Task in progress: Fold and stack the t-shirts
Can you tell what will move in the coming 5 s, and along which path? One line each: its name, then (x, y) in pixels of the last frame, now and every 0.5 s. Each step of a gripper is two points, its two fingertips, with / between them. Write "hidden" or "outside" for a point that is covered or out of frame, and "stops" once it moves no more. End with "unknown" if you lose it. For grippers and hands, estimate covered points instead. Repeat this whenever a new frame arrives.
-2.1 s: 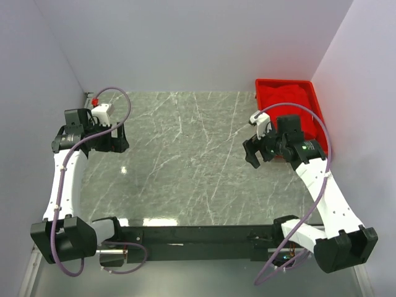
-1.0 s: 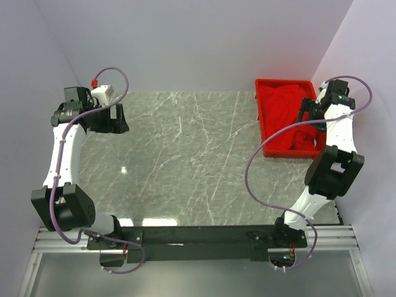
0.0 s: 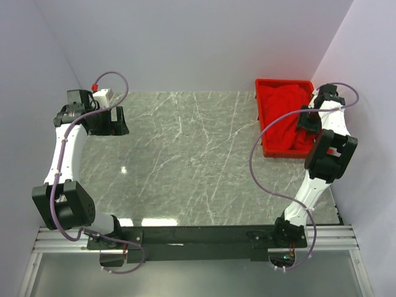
bright red t-shirt: (289, 118) (291, 116) (295, 113) (276, 98) (225, 98) (182, 134) (181, 168) stops
robot's left gripper: (109, 132)/(129, 132) (109, 132)/(129, 132) (109, 131)/(129, 130) (100, 121)/(119, 117) (92, 115)/(110, 111) (88, 120)/(107, 117) (122, 157)/(136, 158) (132, 164)/(143, 163) (143, 160)/(144, 160) (129, 128)/(129, 128) (124, 174)/(129, 179)
robot's right gripper: (296, 131)/(305, 134) (306, 122)/(308, 123) (314, 90)/(315, 90) (287, 38)/(289, 38) outside (211, 74)/(217, 72) (233, 140)/(247, 136) (224, 134)/(236, 130) (227, 141)/(230, 140) (237, 118)/(237, 118) (246, 168)/(249, 165)

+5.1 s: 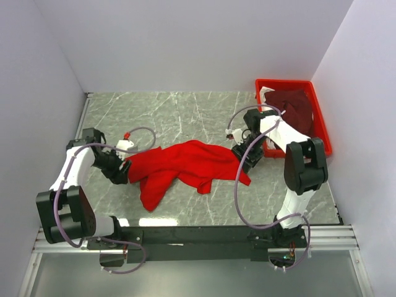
bright red t-shirt: (183, 168) (183, 168) (183, 168) (183, 168) (183, 168) (180, 167) (178, 165) (175, 163) stops
robot's left gripper: (120, 174)/(128, 182) (118, 156)/(127, 157) (118, 156)/(128, 156) (121, 164)/(131, 162) (129, 162)/(136, 160) (133, 155)/(133, 155) (127, 133)/(130, 133) (123, 136)/(133, 134) (129, 136)/(135, 135) (133, 136)/(133, 136) (130, 135)/(130, 135)
robot's right gripper: (245, 173)/(251, 167) (243, 181)/(247, 175) (242, 180)/(248, 173) (245, 179)/(246, 178) (245, 179)/(246, 178) (245, 178)/(245, 177) (239, 164)/(243, 159) (249, 168)/(257, 161) (245, 176)/(252, 170) (243, 171)/(244, 171) (245, 154)/(245, 154)

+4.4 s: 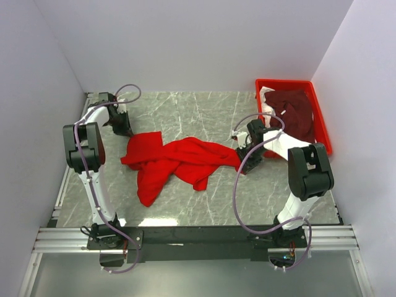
bright red t-shirt: (175, 163) (174, 161) (175, 146) (175, 118) (169, 104) (163, 106) (167, 100) (174, 98) (175, 134) (176, 166) (177, 165)
robot's left gripper: (133, 136)/(134, 136) (131, 135)/(131, 135) (106, 102)/(106, 102) (77, 64)/(77, 64) (23, 57)/(23, 57) outside (8, 20)/(8, 20) (13, 37)/(13, 37) outside (77, 100)/(77, 100) (105, 112)/(105, 112)
robot's right gripper: (243, 172)/(245, 171) (244, 156)/(244, 156) (252, 126)/(252, 126) (262, 78)/(262, 78) (287, 73)/(287, 73) (310, 47)/(310, 47) (267, 30)/(267, 30) (301, 43)/(301, 43) (324, 15)/(324, 15) (230, 88)/(230, 88) (221, 103)/(221, 103)

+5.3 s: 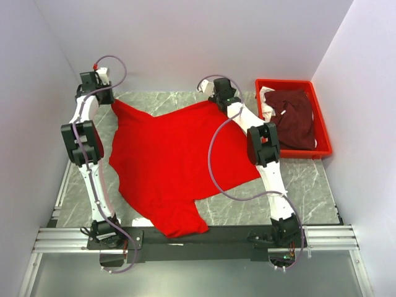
bright red t-shirt: (177, 160) (177, 160) (177, 160) (170, 157) (168, 156) (167, 157) (169, 164) stops
robot's left gripper: (111, 99)/(114, 99) (103, 110)/(115, 110) (121, 166)/(126, 166) (107, 148)/(112, 148) (103, 138)/(112, 139) (111, 162)/(117, 163) (109, 175)/(116, 176) (105, 106)/(116, 104) (109, 104)/(120, 101) (109, 102)/(121, 99) (111, 102)/(122, 98)
robot's right gripper: (226, 97)/(231, 87) (233, 105)/(243, 90) (242, 152)/(247, 144) (238, 156)/(244, 149) (235, 156)/(240, 150) (236, 167)/(240, 161) (235, 187)/(239, 180) (232, 118)/(239, 112) (227, 114)/(233, 107) (225, 116)/(231, 109) (227, 117)/(230, 114)

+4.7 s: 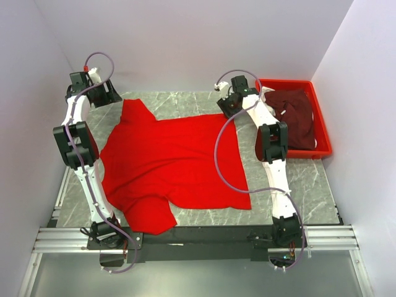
bright red t-shirt: (170, 166) (170, 166) (170, 166) (170, 166) (171, 166) (171, 163) (170, 164) (170, 168) (170, 174) stops
robot's left gripper: (110, 102)/(122, 99) (112, 102)/(123, 98) (121, 105)/(129, 103) (121, 104)/(128, 102) (129, 104)/(129, 104) (128, 92)/(128, 92) (122, 93)/(122, 93) (119, 108)/(119, 108) (117, 134)/(117, 134) (117, 160)/(117, 160) (113, 159)/(113, 159)
robot's right gripper: (225, 117)/(232, 111) (228, 118)/(230, 117) (230, 117)/(230, 117) (230, 117)/(230, 117) (232, 118)/(232, 118) (233, 114)/(233, 114) (236, 114)/(236, 114) (237, 122)/(237, 122) (239, 134)/(239, 134) (236, 144)/(236, 144) (237, 149)/(237, 149)

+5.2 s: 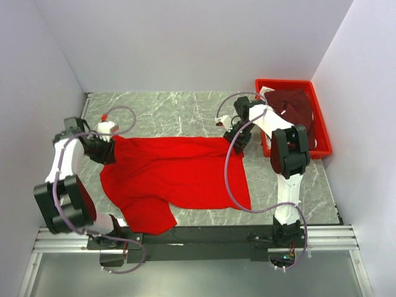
bright red t-shirt: (170, 178) (170, 178) (170, 178) (169, 177) (169, 175) (168, 164) stops
robot's left gripper: (110, 159)/(116, 161) (108, 135)/(115, 133) (116, 139)/(123, 135) (114, 145)/(114, 145) (112, 142)/(113, 141) (107, 128)/(114, 124) (119, 122)/(127, 122) (128, 136)/(135, 137) (129, 135)/(134, 136) (134, 140)/(134, 140) (147, 153)/(147, 153)
robot's right gripper: (236, 154)/(239, 149) (230, 133)/(233, 130) (230, 141)/(232, 139) (232, 142)/(233, 141) (232, 139)/(233, 138) (232, 121)/(234, 119) (227, 118)/(233, 111) (228, 128)/(234, 122) (231, 129)/(236, 124) stops

